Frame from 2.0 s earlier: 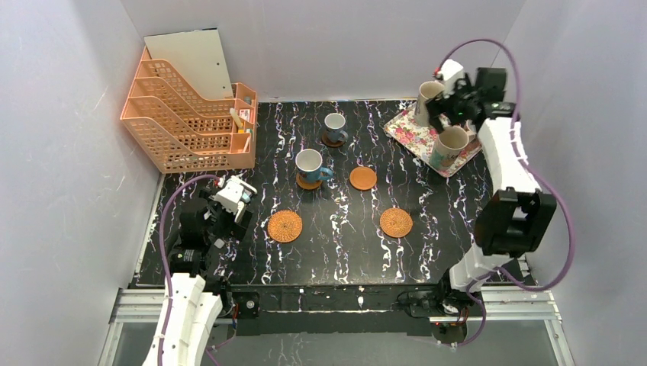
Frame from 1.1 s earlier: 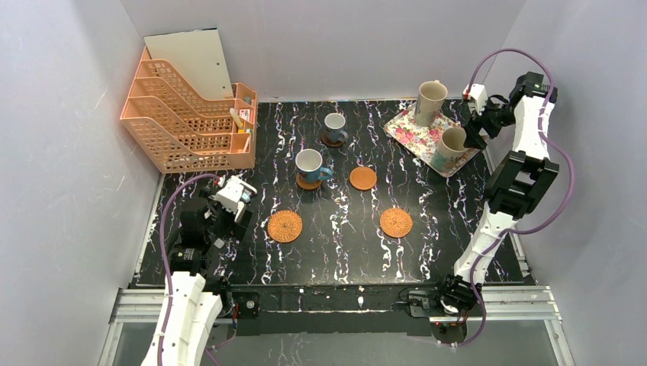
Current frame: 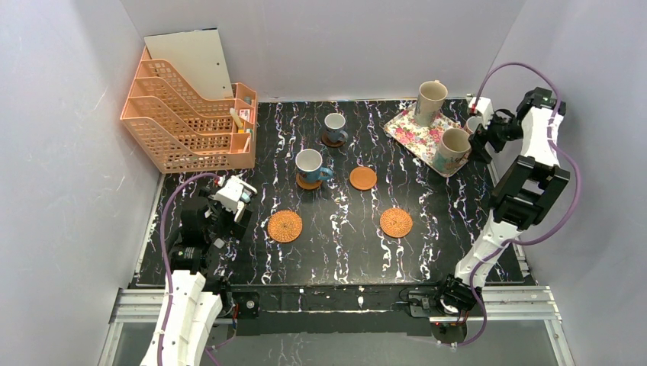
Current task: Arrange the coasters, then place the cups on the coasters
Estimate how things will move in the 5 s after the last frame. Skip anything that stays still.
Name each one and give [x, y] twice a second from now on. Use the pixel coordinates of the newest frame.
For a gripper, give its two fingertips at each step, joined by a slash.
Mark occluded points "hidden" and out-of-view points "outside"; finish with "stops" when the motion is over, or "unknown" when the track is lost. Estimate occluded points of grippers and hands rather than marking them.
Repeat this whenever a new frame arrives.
cream patterned mug: [451, 149] [446, 147] [444, 146] [442, 146] [439, 144] [431, 136] stops
right gripper: [479, 161]/[470, 148] [465, 159]/[456, 147] [460, 158]/[451, 145] [457, 159]/[447, 145] [456, 157]/[446, 143] [441, 154]/[434, 139] [444, 153]/[437, 138] [450, 154]/[443, 139] [450, 152]/[443, 139] stops

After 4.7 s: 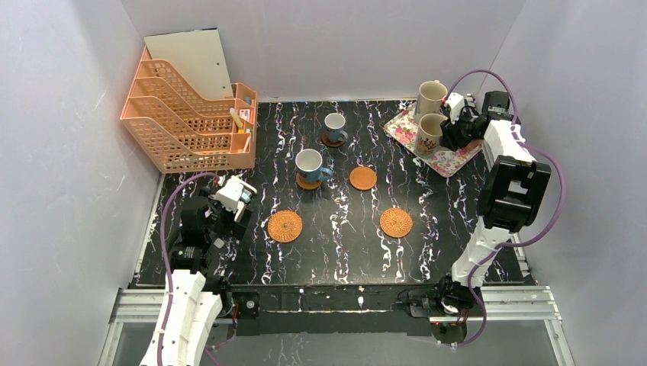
cream patterned mug: [431, 133] [431, 133] [431, 133] [432, 133] [435, 125] [419, 130] [398, 139] [376, 149] [362, 159] [341, 164] [320, 169]
left gripper: [207, 190]/[249, 213] [207, 190]/[249, 213] [207, 190]/[249, 213] [207, 190]/[249, 213] [207, 190]/[249, 213] [205, 190]/[247, 213] [202, 189]/[246, 211] [199, 189]/[244, 210] [192, 191]/[240, 205] [187, 196]/[236, 204] [183, 202]/[233, 204]
right gripper: [449, 150]/[442, 140] [449, 149]/[442, 140] [449, 149]/[443, 140] [450, 153]/[444, 144] [452, 149]/[446, 140] [437, 152]/[432, 144] [417, 158]/[412, 151] [396, 164]/[392, 158] [384, 173]/[381, 168] [364, 175]/[361, 170] [343, 176]/[341, 171]

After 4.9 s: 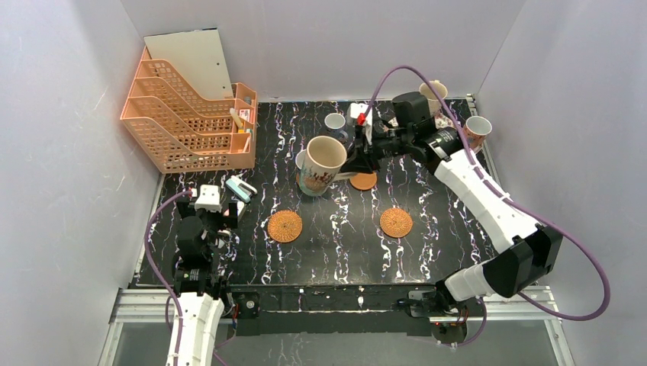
cream patterned mug: [321, 166] [316, 180] [309, 193] [297, 203] [291, 206] [288, 208] [285, 210] stops
right gripper: [345, 173]/[343, 168] [338, 187]/[335, 182] [329, 198]/[327, 193] [317, 205]/[315, 199] [311, 209]/[309, 203] [308, 212]/[306, 206] [304, 215]/[303, 209] stops

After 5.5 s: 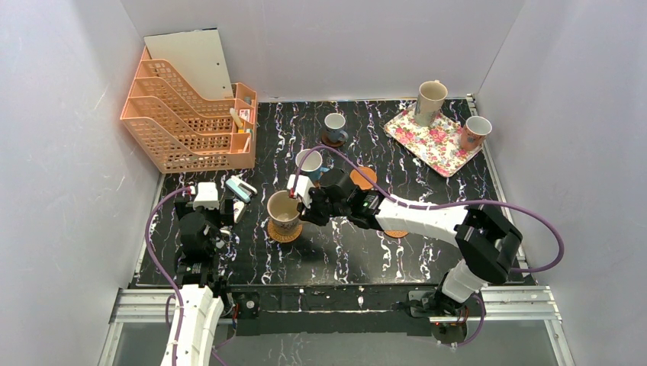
right gripper: [302, 218]/[301, 212] [302, 218]/[301, 212] [301, 219]/[300, 213] [300, 219]/[299, 213] [299, 219]/[298, 213] [297, 218]/[296, 211] [304, 218]/[298, 209] [315, 219]/[302, 208] [353, 161]/[344, 151] [422, 132]/[423, 114] [433, 137]/[444, 131]

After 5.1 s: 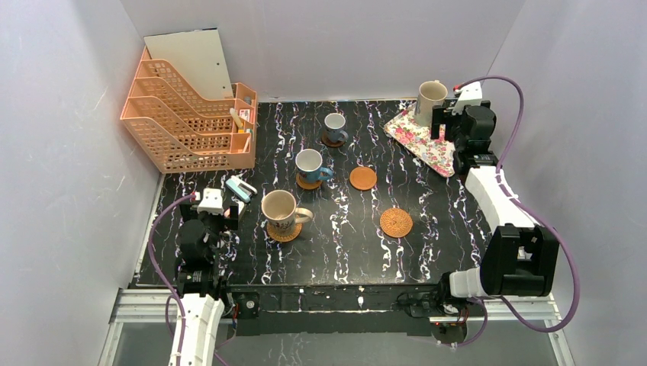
pink mug with white interior: hidden hidden [474, 132] [474, 132] [473, 134] [471, 135] [469, 136] [469, 138] [465, 138] [452, 142] [442, 145]
right gripper: [435, 139]/[449, 138] [444, 142]/[459, 143] [456, 145]/[470, 148] [458, 147]/[470, 151] [457, 137]/[470, 143] [455, 134]/[468, 139] [452, 139]/[464, 141] [457, 139]/[465, 142] [456, 139]/[462, 141] [449, 138]/[455, 140] [439, 139]/[445, 141]

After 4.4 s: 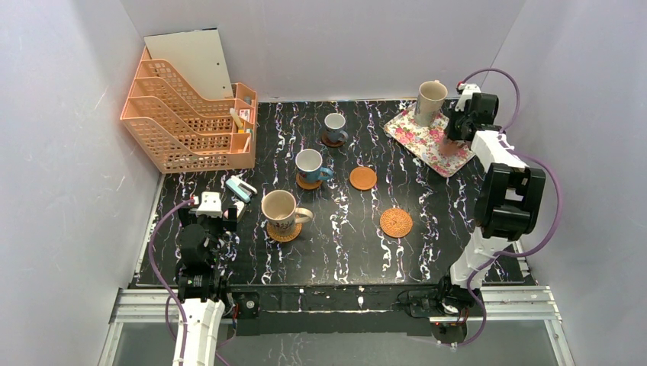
right gripper: [450, 138]/[456, 140] [440, 139]/[446, 141] [431, 140]/[442, 142] [438, 135]/[453, 137] [442, 133]/[459, 136] [440, 133]/[457, 136] [437, 132]/[455, 136] [437, 131]/[455, 135] [435, 134]/[453, 138] [438, 134]/[458, 139] [443, 138]/[463, 143]

